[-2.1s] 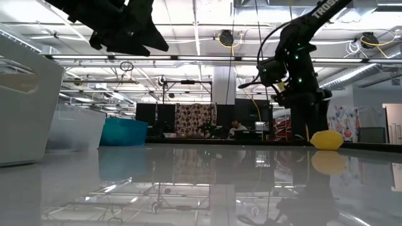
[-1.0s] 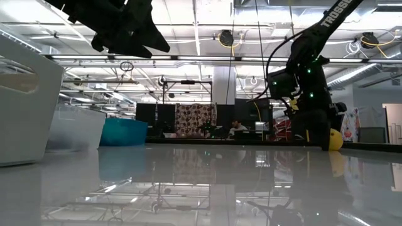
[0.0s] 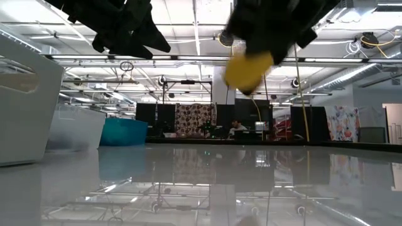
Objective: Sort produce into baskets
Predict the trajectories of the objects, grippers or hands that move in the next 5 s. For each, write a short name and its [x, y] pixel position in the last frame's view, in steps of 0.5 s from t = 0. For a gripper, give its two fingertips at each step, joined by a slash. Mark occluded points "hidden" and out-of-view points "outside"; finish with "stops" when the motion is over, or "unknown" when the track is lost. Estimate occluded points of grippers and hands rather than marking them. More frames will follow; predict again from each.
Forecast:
robot's left gripper: [153, 56]/[170, 49] [145, 72]/[159, 62] [88, 88]/[108, 81] [89, 89]/[108, 82] [90, 88]/[109, 82] [91, 87]/[110, 81] [119, 71]/[132, 62] [140, 56]/[155, 41] [141, 58]/[157, 45] [136, 67]/[149, 54] [136, 67]/[148, 54]
robot's right gripper: [245, 65]/[232, 92] outside outside outside outside [324, 2]/[283, 74] outside outside outside outside outside

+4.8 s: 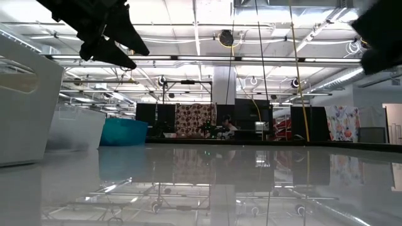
robot's left gripper: [136, 67]/[148, 53] [133, 71]/[144, 59] [133, 72]/[143, 58] [133, 73]/[143, 58] [137, 51]/[144, 31] [120, 53]/[127, 37] [135, 37]/[135, 23] [134, 39]/[137, 28] [130, 61]/[133, 49] [129, 65]/[132, 52] [127, 70]/[132, 58]
robot's right gripper: outside outside outside outside/[10, 6] outside/[147, 24] [239, 83]/[231, 80] [263, 56]/[262, 60] [296, 69]/[295, 71] [305, 78]/[305, 79] [306, 92]/[305, 93] [304, 91]/[304, 92]

